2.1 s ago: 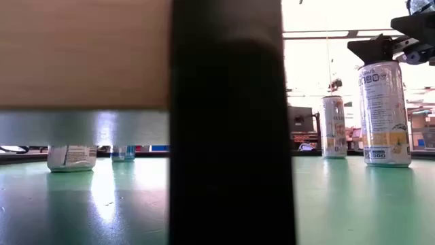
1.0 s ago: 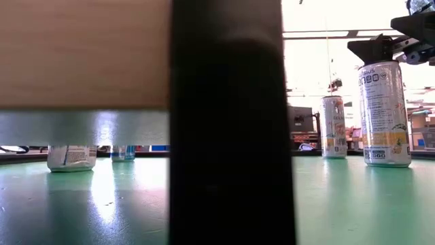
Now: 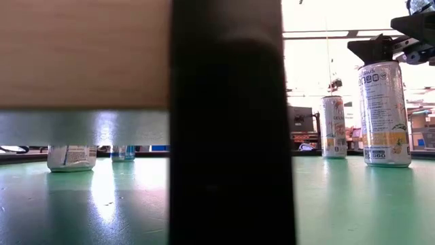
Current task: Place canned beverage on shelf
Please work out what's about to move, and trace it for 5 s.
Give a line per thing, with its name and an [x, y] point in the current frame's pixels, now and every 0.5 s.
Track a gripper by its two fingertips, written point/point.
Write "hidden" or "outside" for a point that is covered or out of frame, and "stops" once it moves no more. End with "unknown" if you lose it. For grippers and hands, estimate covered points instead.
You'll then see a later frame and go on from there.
robot's right gripper: [385, 26]/[348, 48] [385, 26]/[348, 48] [385, 26]/[348, 48] [385, 21]/[348, 46] outside/[351, 4] [325, 3]/[333, 32] [324, 20]/[344, 37] [296, 32]/[318, 47] [265, 36]/[290, 52] [229, 37]/[256, 55] [235, 25]/[269, 50]

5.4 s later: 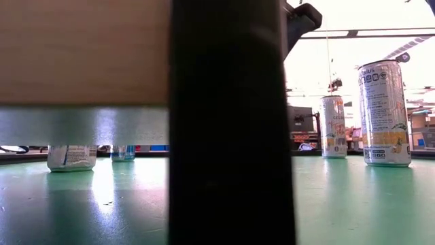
silver can with blue stripe: hidden hidden hidden hidden hidden hidden hidden hidden [155, 120] [153, 127] [151, 128]
robot's right gripper: [239, 25]/[277, 51] [243, 30]/[275, 58] [249, 49]/[266, 73] [246, 57]/[262, 74] [249, 60]/[258, 70] [236, 50]/[245, 62] [209, 35]/[216, 48] [191, 41]/[197, 54] [171, 50]/[177, 62] [172, 59]/[179, 68] [171, 66]/[176, 73]

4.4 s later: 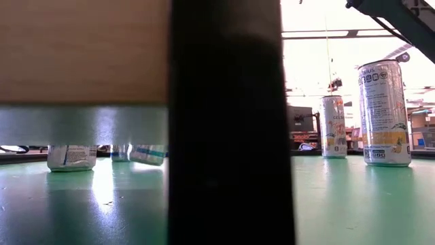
silver can with blue stripe: [154, 127] [151, 128] [147, 129] [141, 130] stops
robot's right gripper: [172, 59]/[179, 69] [172, 63]/[177, 71] [167, 64]/[174, 73] [161, 62]/[174, 74] [174, 51]/[195, 66] [230, 57]/[256, 62] [235, 67]/[260, 74] [223, 83]/[248, 88] [221, 84]/[245, 89] [227, 91]/[245, 94] [221, 89]/[237, 92]

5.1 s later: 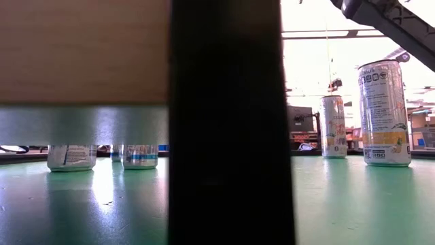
robot's right gripper: [216, 85]/[233, 89] [207, 76]/[219, 81] [197, 67]/[201, 74] [200, 70]/[199, 74] [196, 70]/[197, 76] [193, 70]/[200, 77] [227, 77]/[238, 84] [246, 84]/[263, 90] [252, 97]/[275, 100] [250, 99]/[275, 104] [251, 87]/[274, 94]

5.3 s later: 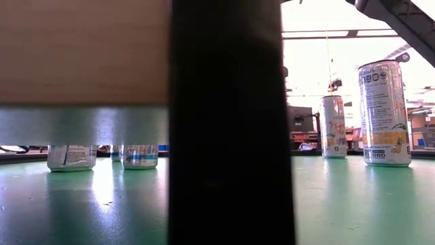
robot's right gripper: [245, 89]/[270, 96] [244, 108]/[269, 114] [241, 114]/[261, 119] [238, 107]/[258, 112] [228, 81]/[250, 90] [202, 60]/[225, 75] [199, 67]/[220, 83] [195, 67]/[218, 84] [199, 79]/[222, 94] [196, 83]/[219, 98] [192, 83]/[217, 97]

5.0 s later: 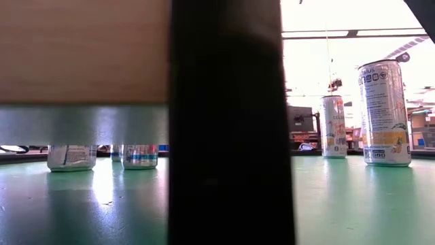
robot's right gripper: [192, 83]/[217, 97] [192, 83]/[217, 97] [214, 51]/[237, 69] [255, 37]/[269, 49] [295, 57]/[307, 61] [325, 70]/[340, 71] [321, 78]/[351, 78] [318, 96]/[351, 92] [318, 109]/[350, 105] [316, 114]/[342, 113] [306, 108]/[325, 109]

